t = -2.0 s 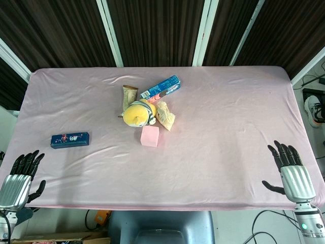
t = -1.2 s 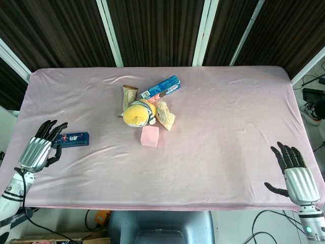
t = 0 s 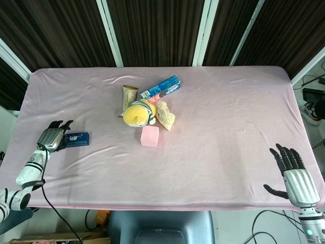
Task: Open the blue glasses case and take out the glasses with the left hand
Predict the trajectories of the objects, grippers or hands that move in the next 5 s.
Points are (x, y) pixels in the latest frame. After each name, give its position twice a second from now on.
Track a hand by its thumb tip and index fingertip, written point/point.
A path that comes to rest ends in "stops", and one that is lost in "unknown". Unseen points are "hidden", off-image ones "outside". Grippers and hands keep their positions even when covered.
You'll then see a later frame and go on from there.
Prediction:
blue glasses case: (70, 140) (71, 140) (75, 145) (82, 149) (85, 149) stops
left robot hand: (66, 140)/(73, 121) (59, 140)/(63, 135) (60, 148)/(65, 142) (68, 160)/(74, 155) (76, 170)/(83, 163) (92, 167)/(100, 155) (91, 161)/(99, 148) (80, 158)/(91, 136) (87, 163)/(99, 141) (91, 164)/(103, 143) (91, 164)/(102, 146)
right robot hand: (264, 185)/(270, 148) (263, 187)/(268, 150) (263, 187)/(269, 150) (265, 188)/(270, 151) (265, 189)/(272, 151) (267, 189)/(274, 151) (266, 189)/(273, 151) (262, 191)/(266, 154) stops

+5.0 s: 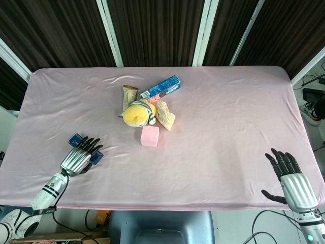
left robot hand: (91, 164)/(102, 146) (91, 164)/(101, 148) (92, 163)/(101, 151) (92, 163)/(100, 152) (93, 163)/(101, 152) (94, 162)/(101, 153) (94, 162)/(101, 153) (94, 162)/(101, 152) (94, 160)/(101, 151) (92, 157)/(100, 149) (92, 156)/(99, 147)

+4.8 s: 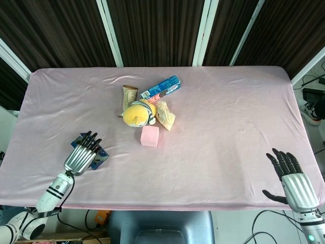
blue glasses case: (90, 151) (90, 151) (91, 151) (91, 150) (94, 147) (93, 147) (87, 146) (81, 150) (76, 164) (78, 178) (82, 184)
thin-framed glasses: (88, 152) (88, 152) (88, 152) (88, 152) (88, 152) (86, 152) (83, 153) (82, 158) (83, 165) (86, 170) (87, 173)
left robot hand: (93, 156)/(101, 148) (90, 157)/(97, 146) (82, 160)/(90, 149) (79, 153)/(87, 143) (73, 152)/(80, 142) (68, 151)/(75, 142) (60, 155)/(68, 147) (58, 169)/(66, 161) (71, 185)/(79, 178) (89, 187)/(96, 179) (93, 178)/(99, 171)

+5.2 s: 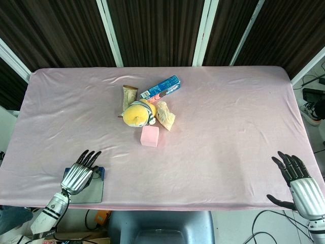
blue glasses case: (84, 185) (84, 185) (84, 185) (84, 185) (84, 185) (84, 185) (84, 185) (85, 177) (90, 171) (91, 165) (91, 161)
thin-framed glasses: (88, 174) (88, 174) (88, 174) (88, 174) (88, 174) (88, 174) (88, 174) (89, 168) (93, 163) (93, 177) (94, 180)
left robot hand: (92, 174)/(99, 168) (84, 171)/(92, 161) (81, 177)/(87, 164) (82, 173)/(88, 164) (81, 172)/(87, 165) (82, 172)/(86, 166) (83, 172)/(86, 167) (84, 166)/(87, 160) (87, 160)/(90, 155) (87, 155)/(89, 149) (86, 150)/(89, 145)

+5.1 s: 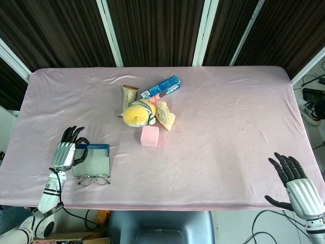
thin-framed glasses: (94, 180) (94, 180) (94, 180) (94, 180) (94, 180) (94, 180) (94, 180) (95, 179) (103, 177) (119, 173) (135, 169)
left robot hand: (86, 149)/(89, 144) (84, 145)/(87, 134) (87, 156)/(88, 138) (88, 178)/(95, 164) (92, 180)/(98, 169) (93, 180)/(97, 173) (94, 180)/(97, 175) (96, 179)/(97, 176) (103, 177)/(105, 174) (120, 173)/(122, 171) (135, 168)/(137, 165)

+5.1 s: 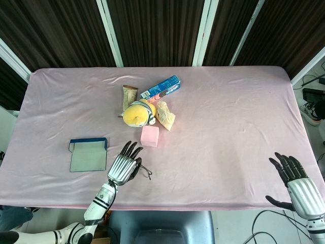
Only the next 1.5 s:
thin-framed glasses: (138, 168) (144, 171) stops
left robot hand: (138, 167)/(140, 164) (140, 168)/(146, 159) (113, 173)/(120, 152) (70, 186)/(74, 161)

